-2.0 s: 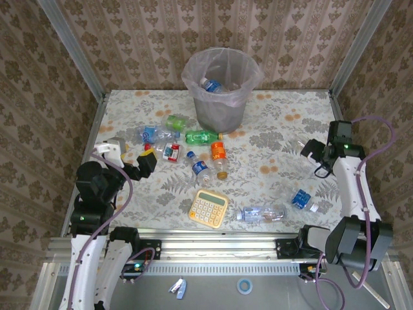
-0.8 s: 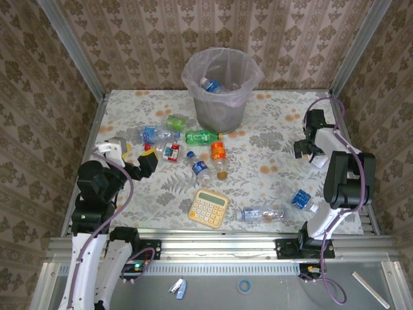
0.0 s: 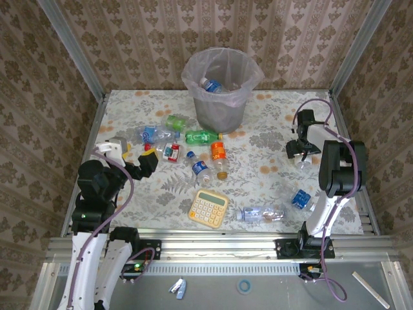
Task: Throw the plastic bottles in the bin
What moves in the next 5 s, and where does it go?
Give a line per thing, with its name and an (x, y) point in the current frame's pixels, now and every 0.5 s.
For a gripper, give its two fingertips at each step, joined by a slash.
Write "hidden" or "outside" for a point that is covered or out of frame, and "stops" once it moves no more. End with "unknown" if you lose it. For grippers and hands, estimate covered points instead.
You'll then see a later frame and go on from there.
clear bottle with white and orange label: (301, 153) (297, 149) (290, 147) (279, 141) (266, 136) (263, 119) (259, 102) (272, 84) (296, 72) (309, 70) (316, 72)
robot's right gripper: (294, 155)/(311, 151) (290, 154)/(305, 152) (282, 152)/(295, 151) (270, 146)/(283, 145) (258, 140)/(271, 138) (252, 130)/(265, 127) (248, 117)/(261, 113) (257, 96)/(272, 90) (276, 86)/(293, 78) (286, 86)/(304, 76) (291, 83)/(309, 72)

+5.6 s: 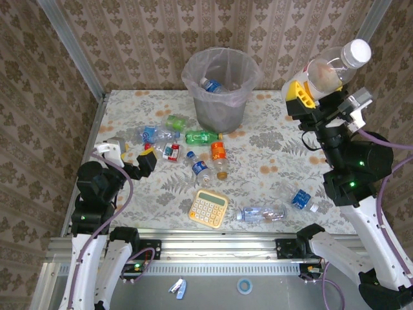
clear bottle with white and orange label: (324, 73) (325, 69) (317, 54) (296, 35) (266, 27) (238, 28) (234, 54) (229, 81) hidden hidden hidden
robot's left gripper: (128, 145)/(152, 148) (128, 145)/(152, 148) (128, 145)/(152, 149) (128, 145)/(151, 149) (128, 145)/(152, 149) (129, 145)/(153, 150) (131, 146)/(154, 151) (131, 146)/(155, 151) (133, 147)/(156, 153) (142, 147)/(165, 153) (179, 147)/(200, 163)
robot's right gripper: (297, 81)/(317, 69) (297, 77)/(317, 65) (291, 59)/(312, 47) (270, 43)/(290, 33) (253, 36)/(271, 26) (216, 33)/(233, 24) (213, 58)/(235, 48) (217, 58)/(242, 45) (219, 90)/(240, 77) (228, 132)/(247, 120) (236, 149)/(255, 140)

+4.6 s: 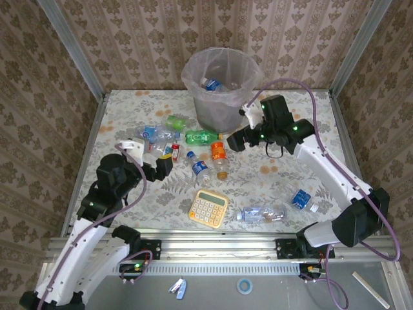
clear bottle with white cap: (261, 214) (261, 214) (261, 214) (261, 214) (261, 214) (261, 213) (261, 211) (261, 209) (260, 206) (260, 199) (261, 190)
robot's left gripper: (147, 147)/(170, 155) (190, 151)/(209, 169) (225, 164)/(236, 188) (249, 180)/(255, 205) (261, 195)/(264, 214) (258, 200)/(261, 219) (254, 204)/(257, 219) (254, 203)/(256, 216) (254, 203)/(256, 215) (253, 198)/(256, 209) (254, 189)/(257, 200)
robot's right gripper: (229, 140)/(248, 128) (239, 149)/(259, 141) (258, 143)/(279, 142) (269, 140)/(292, 141) (275, 136)/(299, 137) (277, 135)/(300, 136) (277, 135)/(300, 136) (277, 135)/(300, 138) (276, 138)/(299, 140) stops

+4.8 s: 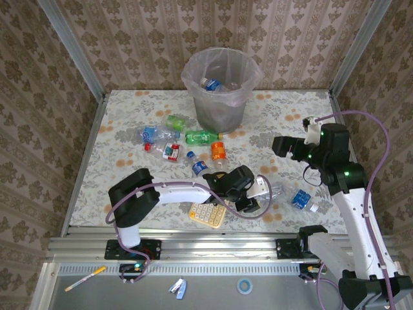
clear bottle with white cap: (261, 194) (261, 183) (253, 167) (229, 138) (207, 111) (192, 94) (187, 91) (218, 130) (250, 169) (264, 175) (272, 166)
orange-label bottle: (219, 158) (219, 158) (219, 158) (219, 158) (219, 158) (219, 158) (220, 158) (224, 159) (228, 159) (230, 165) (232, 169)
Pepsi bottle with blue cap: (200, 169) (200, 169) (200, 169) (200, 169) (200, 169) (200, 169) (199, 169) (193, 169) (187, 169) stops
robot's left gripper: (255, 193)/(258, 204) (253, 181)/(257, 191) (247, 167)/(252, 177) (230, 143)/(238, 152) (203, 116)/(213, 124) (189, 96)/(201, 104) (179, 80)/(194, 90) (164, 68)/(182, 78) (172, 69)/(188, 76) (190, 109)/(210, 115) (186, 115)/(207, 123)
robot's right gripper: (276, 140)/(299, 142) (274, 143)/(295, 142) (272, 147)/(292, 142) (270, 152)/(289, 148) (268, 155)/(286, 152) (268, 156)/(285, 152) (267, 156)/(285, 152) (267, 155)/(285, 152) (266, 153)/(283, 151) (263, 168)/(283, 175) (263, 168)/(280, 175)

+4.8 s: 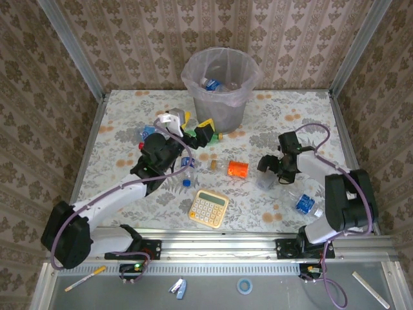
clear bottle with white cap: (270, 174) (275, 154) (295, 106) (252, 46) (238, 49) (231, 63) (225, 77) stops
orange-label bottle: (232, 169) (232, 169) (235, 167) (242, 165) (248, 163) (254, 160) (260, 158) (250, 159) (240, 160) (230, 161) (216, 135)
robot's left gripper: (190, 113)/(210, 120) (178, 119)/(201, 128) (159, 127)/(184, 138) (155, 133)/(180, 144) (195, 150)/(217, 161) (225, 148)/(247, 157) (227, 150)/(249, 154) (222, 156)/(243, 157) (222, 161)/(240, 164) (222, 163)/(233, 165) (228, 144)/(239, 149)
robot's right gripper: (262, 169)/(280, 177) (267, 165)/(277, 169) (280, 105)/(289, 107) (245, 38)/(255, 41) (233, 76)/(254, 79) (278, 119)/(298, 126) (273, 153)/(279, 156) (256, 162)/(262, 165) (273, 148)/(281, 152) (272, 146)/(285, 151) (269, 149)/(286, 151)

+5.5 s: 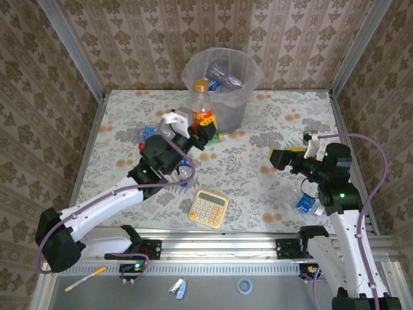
orange-label bottle: (202, 108) (189, 95) (199, 90) (215, 86) (228, 84) (237, 84) stops
robot's left gripper: (200, 110)/(213, 116) (184, 92)/(198, 99) (204, 52)/(220, 57) (188, 71)/(212, 75) (169, 78)/(195, 84) (166, 100)/(191, 110) (164, 118)/(187, 129) (161, 121)/(185, 132) (159, 122)/(183, 133) stops
robot's right gripper: (271, 150)/(289, 149) (271, 149)/(289, 148) (272, 150)/(290, 148) (272, 152)/(291, 151) (279, 161)/(300, 168) (282, 172)/(302, 184) (283, 178)/(302, 195) (283, 183)/(296, 204) (286, 185)/(297, 208) (288, 183)/(299, 204) (289, 182)/(299, 203)

